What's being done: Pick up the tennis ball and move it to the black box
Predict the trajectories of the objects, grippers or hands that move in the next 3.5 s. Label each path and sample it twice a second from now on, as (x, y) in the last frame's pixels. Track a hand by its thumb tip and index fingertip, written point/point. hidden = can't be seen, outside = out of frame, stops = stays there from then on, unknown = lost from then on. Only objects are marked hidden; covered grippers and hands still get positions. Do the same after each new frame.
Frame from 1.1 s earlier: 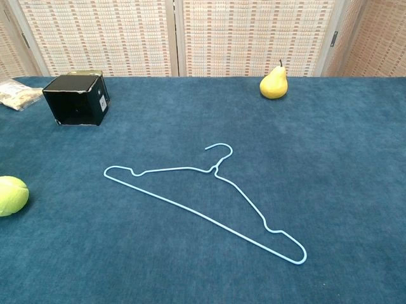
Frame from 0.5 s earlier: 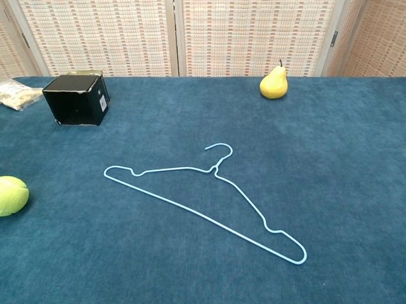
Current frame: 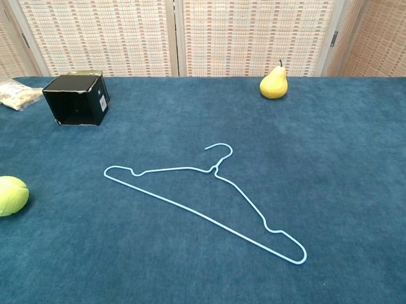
yellow-green tennis ball: (8, 196) (8, 196) (8, 196) (17, 183) (37, 157) (49, 141) (61, 124) (73, 109)
five-fingered robot hand: outside outside outside (26, 211)/(19, 207) (46, 181)/(41, 178) (54, 160)/(49, 156) (74, 146)/(77, 130) (83, 135)/(88, 111)

